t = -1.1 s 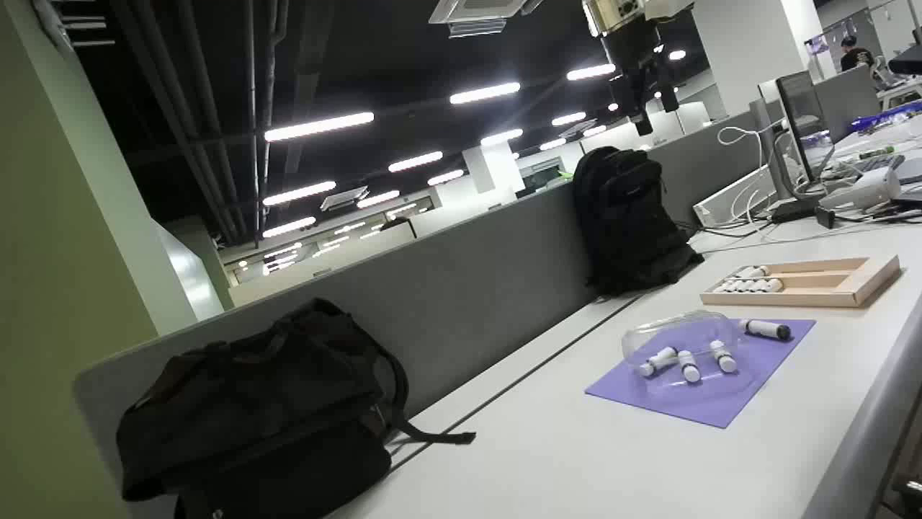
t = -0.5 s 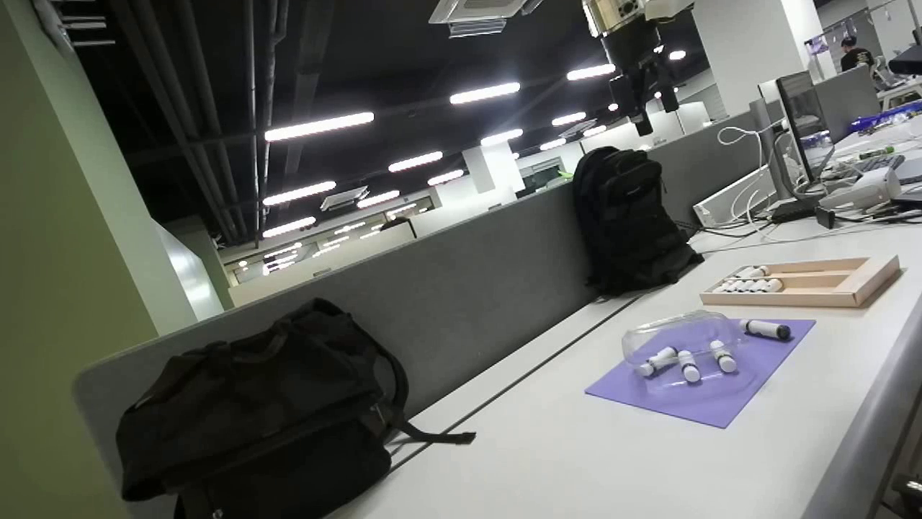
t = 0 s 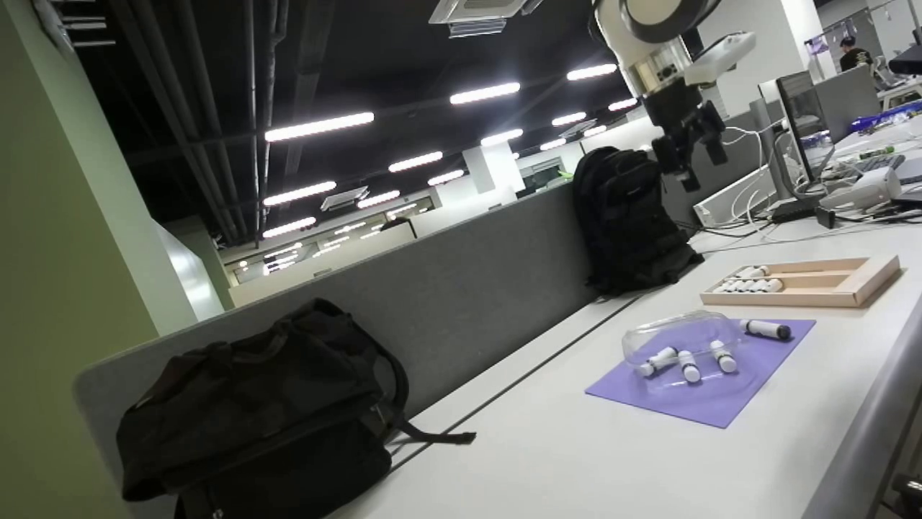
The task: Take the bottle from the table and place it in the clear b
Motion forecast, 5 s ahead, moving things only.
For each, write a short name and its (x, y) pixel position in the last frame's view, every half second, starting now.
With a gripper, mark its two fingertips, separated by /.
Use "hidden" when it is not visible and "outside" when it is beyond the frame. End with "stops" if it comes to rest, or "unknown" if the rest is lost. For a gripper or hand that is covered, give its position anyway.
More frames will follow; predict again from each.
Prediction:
small white bottle with black cap: (766, 330) (766, 330) (766, 330) (766, 330) (767, 330) (769, 328) (772, 327) (768, 318) (741, 276) (676, 285) (675, 337)
small bottle with white cap: (658, 362) (658, 362) (658, 362) (658, 362) (660, 362) (672, 366) (684, 369) stops
small bottle with white cap: (689, 366) (689, 366) (689, 366) (689, 366) (689, 366) (696, 366) (702, 366) (707, 366) stops
black robot gripper: (693, 189)/(720, 163) (731, 225)/(758, 197) (745, 248)/(772, 219) (755, 288)/(781, 263) (756, 321)/(783, 297) (757, 324)/(778, 306) (757, 327)/(772, 314) (752, 322)/(762, 313) (725, 282)/(735, 273) (661, 288)/(671, 282) (657, 320)/(676, 315)

